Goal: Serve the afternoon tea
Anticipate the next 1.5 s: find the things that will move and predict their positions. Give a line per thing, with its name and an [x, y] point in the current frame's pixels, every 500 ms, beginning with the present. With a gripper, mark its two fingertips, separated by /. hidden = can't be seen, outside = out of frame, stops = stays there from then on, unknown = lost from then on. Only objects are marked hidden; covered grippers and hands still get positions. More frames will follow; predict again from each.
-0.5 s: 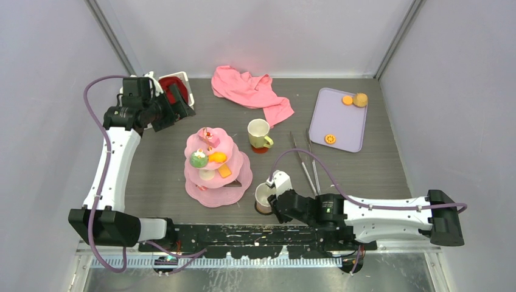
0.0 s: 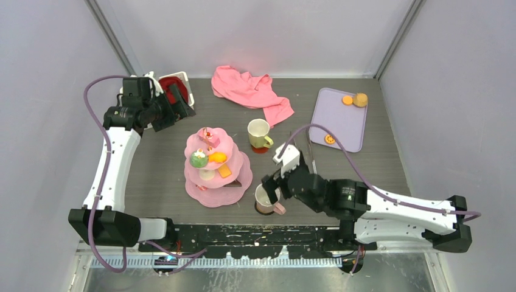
robot's left gripper: [174, 122]/[194, 112] [168, 120]/[190, 110] [159, 120]/[182, 109] [152, 120]/[176, 108]
robot's right gripper: [264, 183]/[285, 166] [311, 108]/[337, 112] [326, 101]/[352, 109] [332, 99]/[357, 109]

